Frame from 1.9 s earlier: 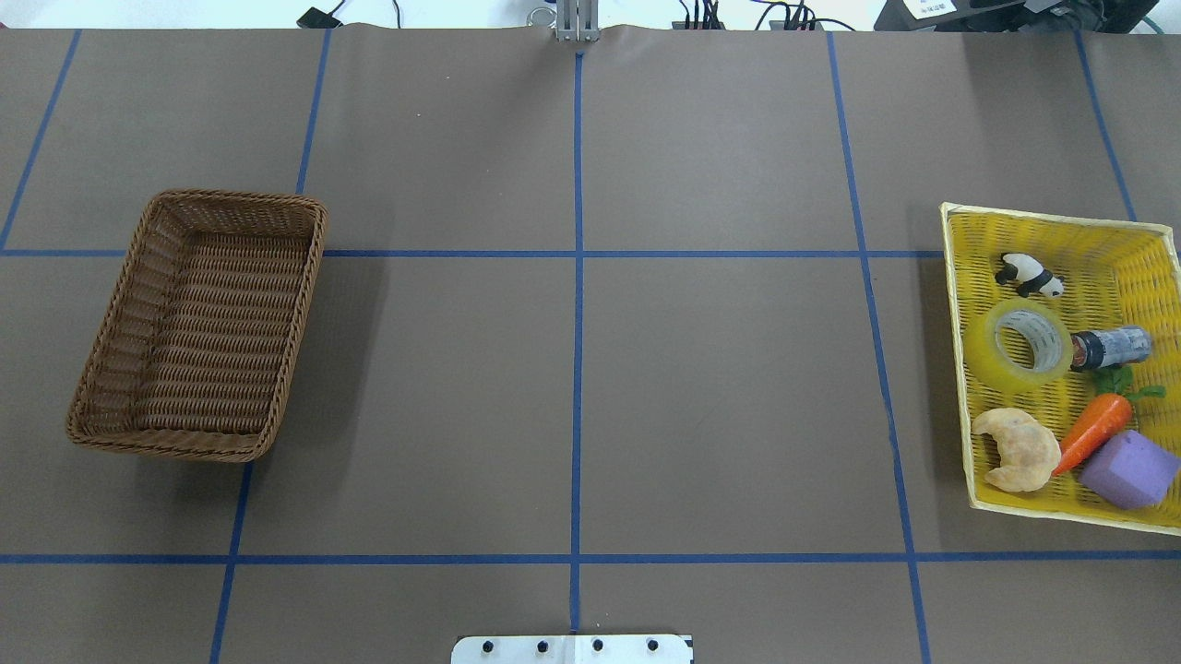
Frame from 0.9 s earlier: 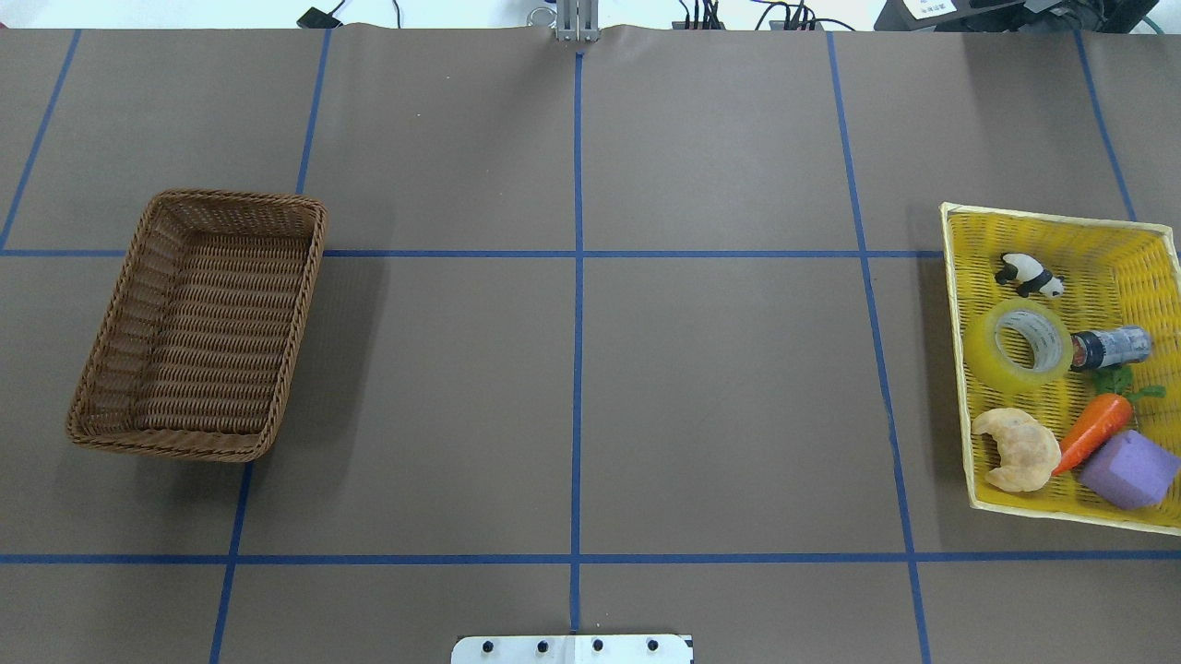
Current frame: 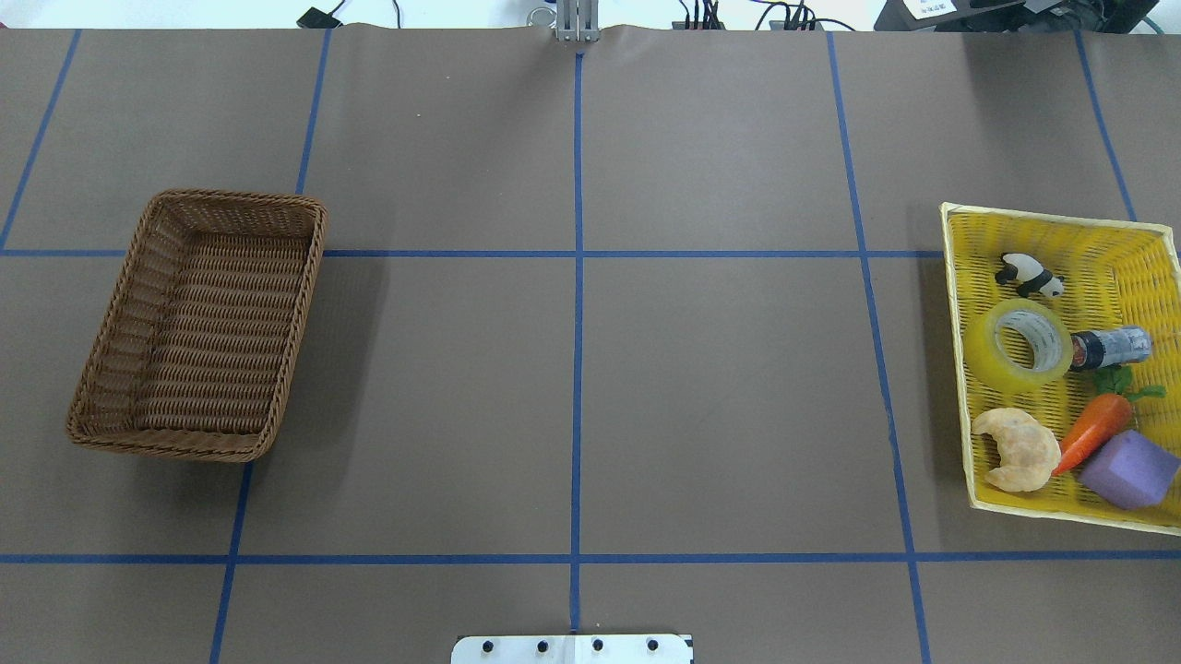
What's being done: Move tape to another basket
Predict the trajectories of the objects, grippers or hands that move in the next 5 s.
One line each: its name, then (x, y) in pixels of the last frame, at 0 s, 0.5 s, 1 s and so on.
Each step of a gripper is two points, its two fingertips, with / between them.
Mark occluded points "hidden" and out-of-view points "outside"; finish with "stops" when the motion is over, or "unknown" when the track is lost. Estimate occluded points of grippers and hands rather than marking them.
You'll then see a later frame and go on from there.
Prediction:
yellow tape roll: (1021, 345) (1021, 345) (1021, 345) (1021, 345) (1021, 345) (1021, 345) (1021, 345) (1018, 331) (1018, 309) (1008, 254) (912, 193)
robot's right gripper: outside (1150, 254)/outside (1075, 306)/(1112, 272) (1052, 323)/(1088, 287) (1036, 332)/(1072, 298) (1022, 339)/(1058, 305) (1015, 342)/(1049, 310) (1014, 335)/(1032, 317) (1030, 298)/(1039, 290) (1037, 245)/(1045, 238) (933, 186)/(944, 182)

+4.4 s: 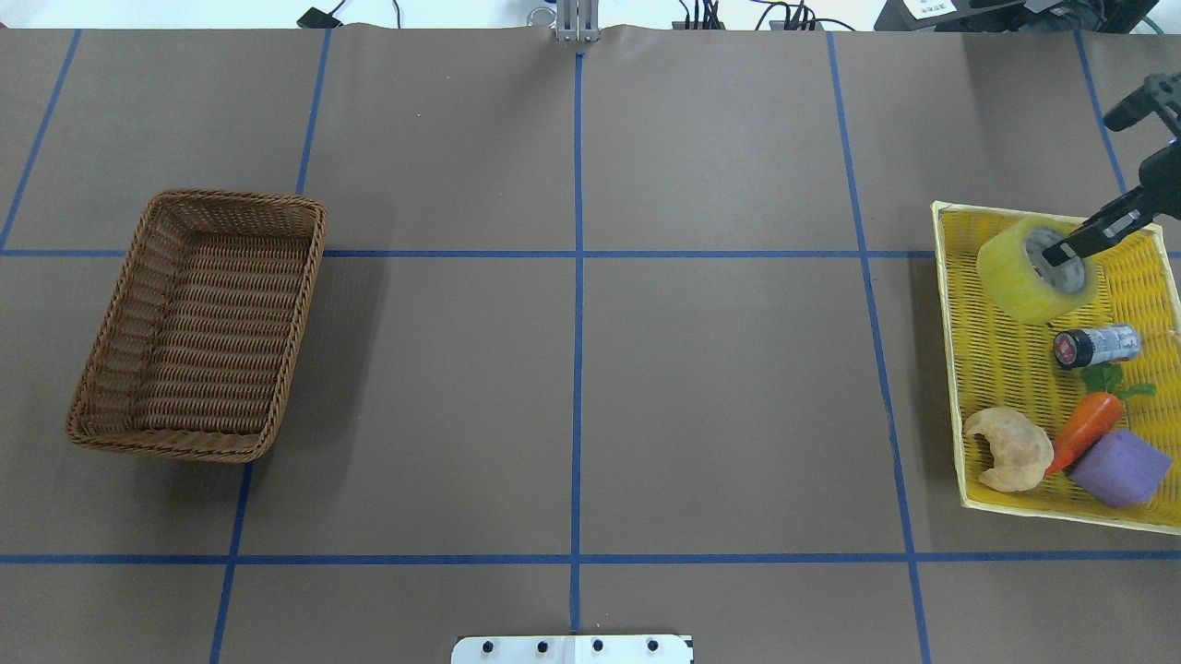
yellow tape roll: (1035, 271) (939, 210) (829, 201) (719, 233) (640, 258) (583, 277) (545, 294) (521, 311) (499, 321) (490, 336) (483, 352)
robot's left gripper: outside outside outside outside outside outside outside (7, 118)/outside (91, 152)/(23, 66) (216, 198)/(139, 107) (327, 243)/(252, 148)
robot's right gripper: (1045, 261)/(1054, 254) (966, 196)/(977, 192) (853, 191)/(866, 188) (738, 239)/(751, 238) (668, 261)/(681, 264) (601, 282)/(613, 287) (567, 299)/(578, 304) (542, 325)/(552, 329) (519, 331)/(528, 336) (499, 339)/(507, 344) (496, 365)/(503, 368)

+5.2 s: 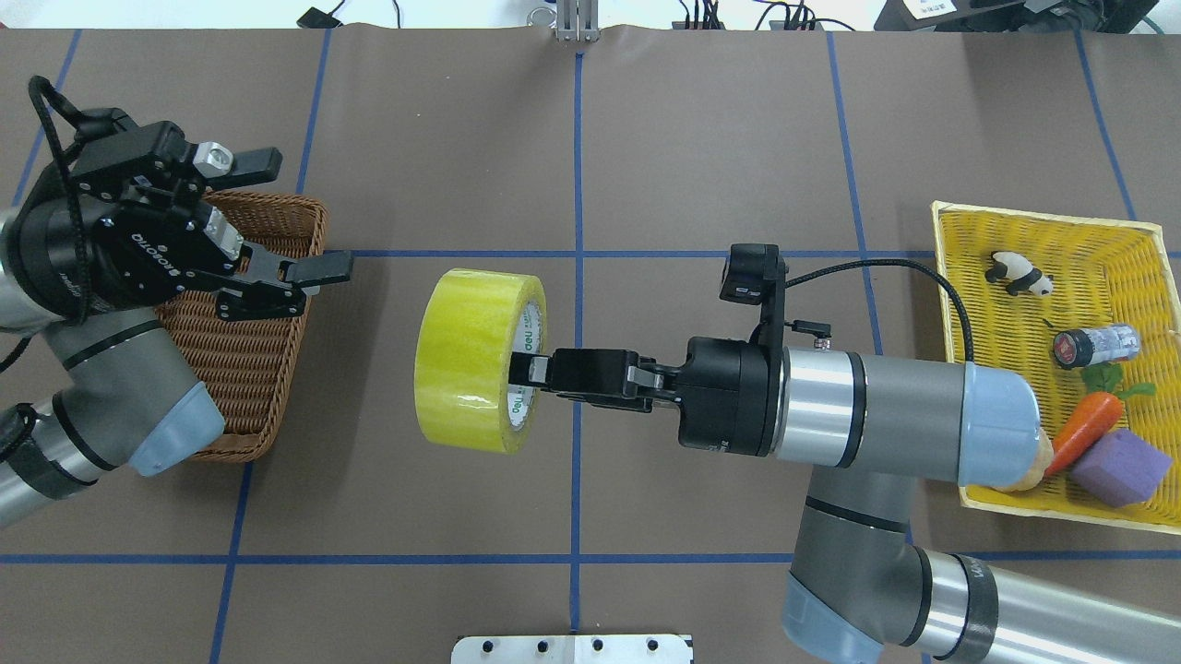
robot's left gripper: (350, 260)/(279, 166) (387, 284)/(324, 192) (410, 306)/(353, 217) (449, 325)/(402, 235) (465, 349)/(423, 262) (476, 356)/(439, 277) (488, 365)/(455, 291) (501, 361)/(477, 302) (506, 355)/(489, 310) (504, 346)/(496, 324) (501, 346)/(493, 325)
robot's right gripper: (497, 366)/(504, 370) (501, 367)/(509, 370) (502, 367)/(509, 371) (502, 367)/(510, 371) (501, 366)/(509, 370) (501, 366)/(509, 370) (500, 365)/(508, 369) (500, 364)/(508, 367) (502, 364)/(509, 367) (500, 359)/(515, 367) (508, 352)/(536, 371)

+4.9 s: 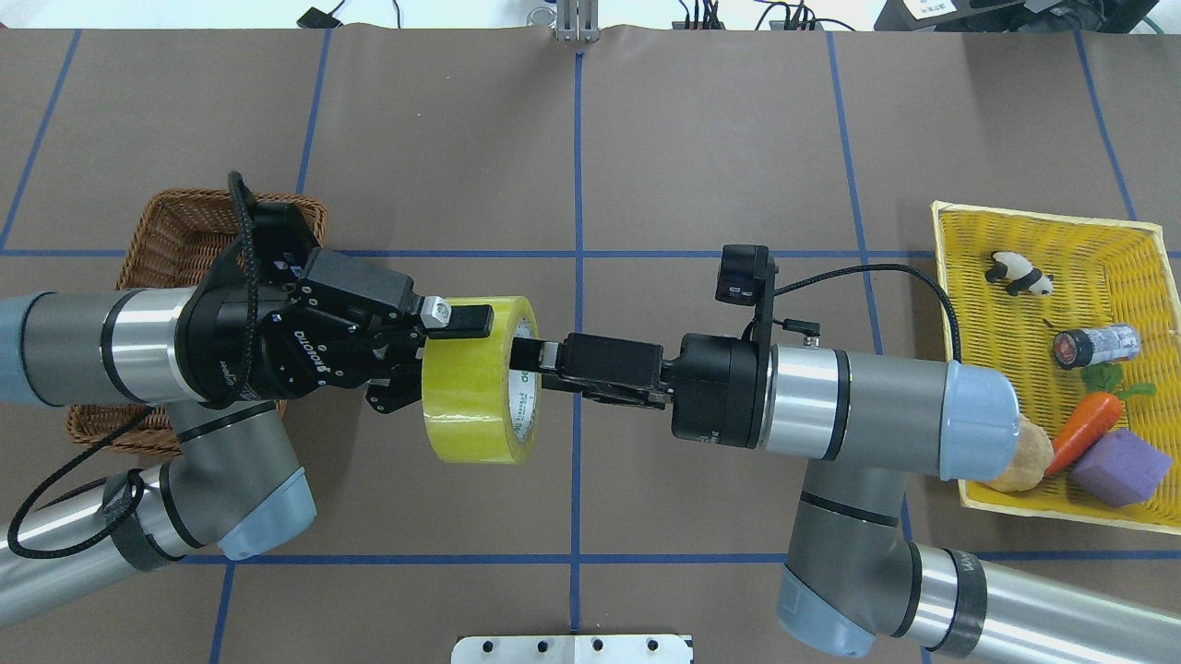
yellow tape roll: (480, 380) (470, 378) (453, 316) (440, 229) (358, 146) (225, 116) (157, 150) (161, 232) (173, 280) (192, 300) (208, 316)
robot's left gripper: (501, 346)/(494, 325) (492, 345)/(485, 324) (475, 293)/(467, 271) (463, 194)/(461, 178) (391, 111)/(397, 102) (251, 72)/(269, 69) (191, 151)/(212, 154) (209, 251)/(227, 254) (215, 285)/(233, 286) (232, 299)/(250, 301) (216, 294)/(276, 303)
robot's right gripper: (507, 353)/(535, 372) (534, 339)/(560, 359) (635, 271)/(657, 293) (775, 118)/(804, 145) (861, 42)/(913, 52) (960, 67)/(1025, 52) (1057, 129)/(1123, 102) (1106, 183)/(1173, 158) (1129, 193)/outside stops

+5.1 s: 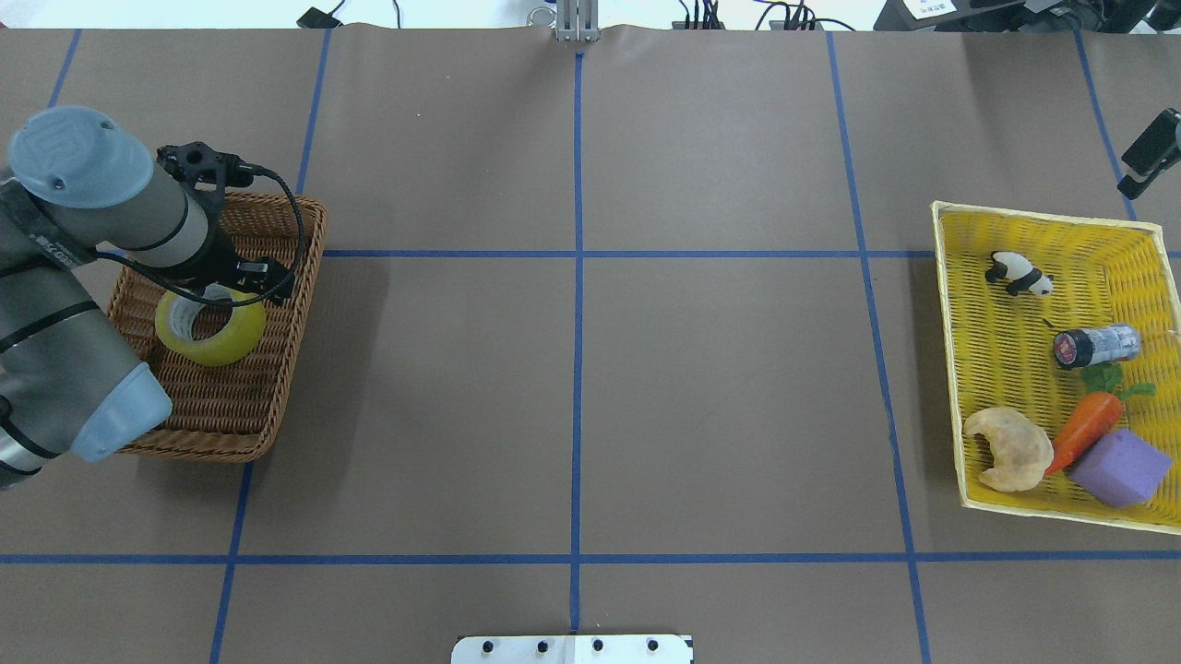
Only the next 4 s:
robot's left gripper: (210, 288)/(278, 298) (107, 197)/(187, 211) outside outside outside outside stops
robot's right gripper: (1127, 195)/outside (1127, 189)/outside (1168, 174)/outside outside outside outside outside stops

